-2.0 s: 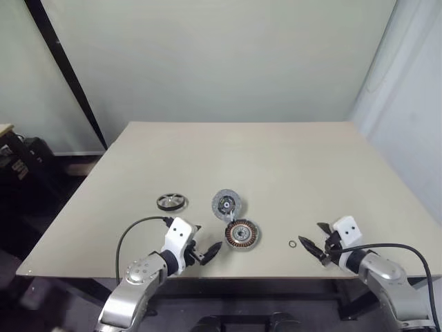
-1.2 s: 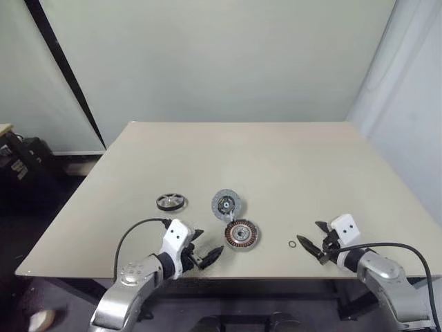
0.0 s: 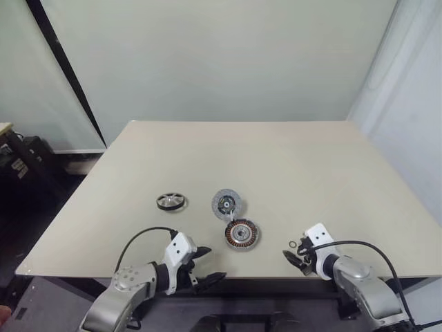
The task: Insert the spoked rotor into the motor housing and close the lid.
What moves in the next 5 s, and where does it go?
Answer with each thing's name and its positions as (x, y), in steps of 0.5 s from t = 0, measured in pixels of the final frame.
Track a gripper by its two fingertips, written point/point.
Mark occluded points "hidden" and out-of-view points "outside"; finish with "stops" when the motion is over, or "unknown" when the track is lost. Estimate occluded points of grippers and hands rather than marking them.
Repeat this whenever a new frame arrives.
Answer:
small black ring: (292, 243) (292, 243) (266, 234) (233, 223) (236, 228) (239, 234) (239, 234) (240, 233) (240, 233) (240, 233) hidden
left gripper: (211, 250)/(227, 273) (213, 248)/(228, 272) (210, 243)/(226, 266) (207, 237)/(223, 259) (206, 237)/(222, 258) (204, 237)/(222, 258) (204, 237)/(222, 257) (204, 237)/(222, 257) stops
right gripper: (282, 250)/(300, 239) (289, 246)/(293, 241) (264, 236)/(267, 232) (232, 223)/(235, 221) (235, 229)/(238, 226) (238, 235)/(241, 232) (234, 236)/(242, 230) (231, 234)/(244, 219) (239, 234)/(242, 231) (238, 237)/(240, 233) (235, 237)/(238, 232)

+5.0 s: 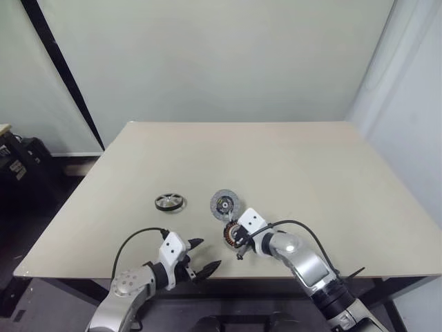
left gripper: (204, 240)/(221, 261) (206, 239)/(223, 259) (206, 238)/(224, 259) (207, 238)/(224, 259) (208, 238)/(224, 259) (208, 239)/(224, 261) (209, 241)/(226, 263) (211, 242)/(227, 264) (210, 243)/(227, 266) (211, 245)/(227, 268) (199, 237)/(218, 253)
right gripper: (235, 237)/(238, 232) (238, 233)/(238, 223) (238, 234)/(241, 227) (238, 234)/(241, 230) (238, 235)/(241, 231) (238, 235)/(241, 231) (238, 234)/(241, 231) (238, 234)/(240, 230) (236, 237)/(240, 232) (234, 236)/(238, 231) (234, 232)/(241, 222)

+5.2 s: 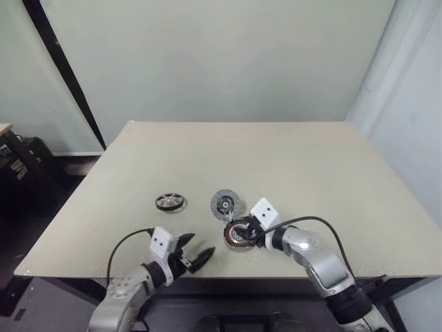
spoked rotor: (169, 202) (170, 202) (171, 202) (169, 202) (178, 200) (212, 208) (234, 221) (242, 228) (241, 234) (239, 238) (238, 238)
gray motor lid: (227, 205) (227, 205) (227, 205) (227, 205) (227, 205) (227, 205) (227, 205) (227, 205) (233, 205) (239, 205) (240, 205)
left gripper: (195, 234)/(215, 247) (176, 214)/(188, 216) (169, 202)/(173, 200) (165, 201)/(169, 199) (168, 201)/(172, 201) (199, 208)/(203, 211) (222, 219)/(225, 222) (231, 225)/(234, 228) (231, 218)/(235, 221) (215, 206)/(225, 211) (202, 203)/(210, 207)
right gripper: (234, 230)/(242, 219) (240, 230)/(256, 212) (245, 228)/(265, 208) (248, 228)/(268, 209) (254, 229)/(274, 212) (261, 230)/(281, 217) (265, 231)/(285, 221) (267, 231)/(287, 223) (266, 231)/(286, 223) (264, 228)/(282, 219) (254, 230)/(266, 223)

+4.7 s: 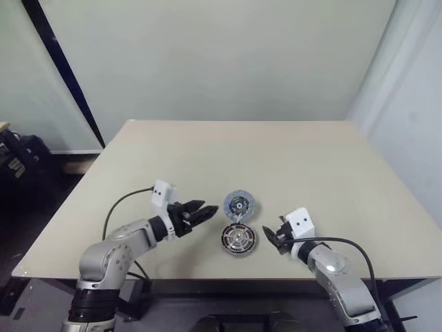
spoked rotor: (238, 238) (238, 238) (238, 238) (238, 238) (238, 238) (239, 238) (240, 238) (239, 239) (230, 239) stops
gray motor lid: (240, 205) (240, 205) (240, 205) (240, 205) (240, 205) (244, 207) (255, 211) (261, 215) (258, 217) (253, 217) hidden
motor housing with copper coils: (239, 240) (239, 240) (239, 240) (239, 240) (239, 240) (239, 240) (240, 240) (239, 241) (231, 241) stops
left gripper: (205, 201)/(218, 207) (200, 204)/(205, 207) (199, 206)/(201, 208) (201, 215)/(203, 216) (203, 235)/(205, 237) (204, 242)/(205, 244) (202, 241)/(203, 243) (201, 238)/(203, 240) (200, 236)/(202, 238) (199, 235)/(201, 237) (194, 236)/(195, 238)
right gripper: (262, 226)/(280, 216) (249, 233)/(257, 227) (242, 236)/(246, 231) (240, 241)/(249, 228) (242, 246)/(251, 232) (241, 248)/(250, 233) (237, 251)/(244, 232) (229, 249)/(236, 230) (218, 249)/(226, 230) (210, 256)/(219, 234) (215, 230)/(229, 209)

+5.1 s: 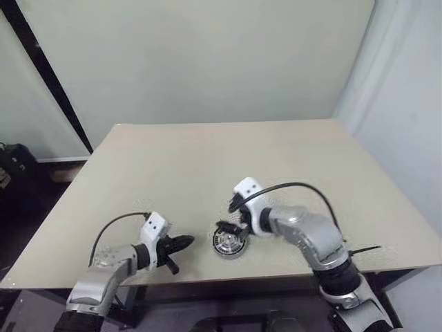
gray motor lid: hidden (256, 219) (242, 225) (233, 239) (234, 239) (232, 238) (230, 237) stops
left gripper: (193, 237)/(194, 239) (192, 237)/(193, 239) (193, 236)/(195, 238) (196, 238)/(198, 239) (200, 240)/(201, 241) (202, 244)/(203, 246) (202, 247)/(203, 249) stops
right gripper: (216, 223)/(231, 202) (274, 201)/(282, 190) (240, 221)/(255, 212) (223, 239)/(236, 223) (238, 239)/(246, 214) (235, 247)/(240, 225) (233, 244)/(236, 225) (232, 242)/(234, 220) (232, 240)/(233, 216) (230, 240)/(229, 214) (233, 244)/(233, 219)

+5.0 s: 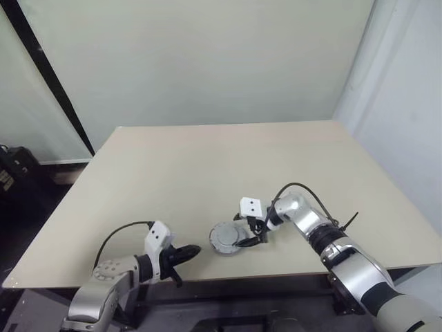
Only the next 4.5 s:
left gripper: (200, 247)/(201, 249) (201, 246)/(202, 248) (217, 237)/(218, 239) (216, 235)/(218, 237) (213, 236)/(215, 237) (217, 234)/(219, 237) stops
right gripper: (233, 244)/(233, 219) (227, 244)/(229, 223) (228, 244)/(231, 222) (231, 244)/(234, 223) (230, 244)/(234, 223) (230, 223)/(240, 207) (238, 224)/(249, 219) (240, 228)/(247, 229) (230, 231)/(241, 236) (231, 231)/(242, 237)

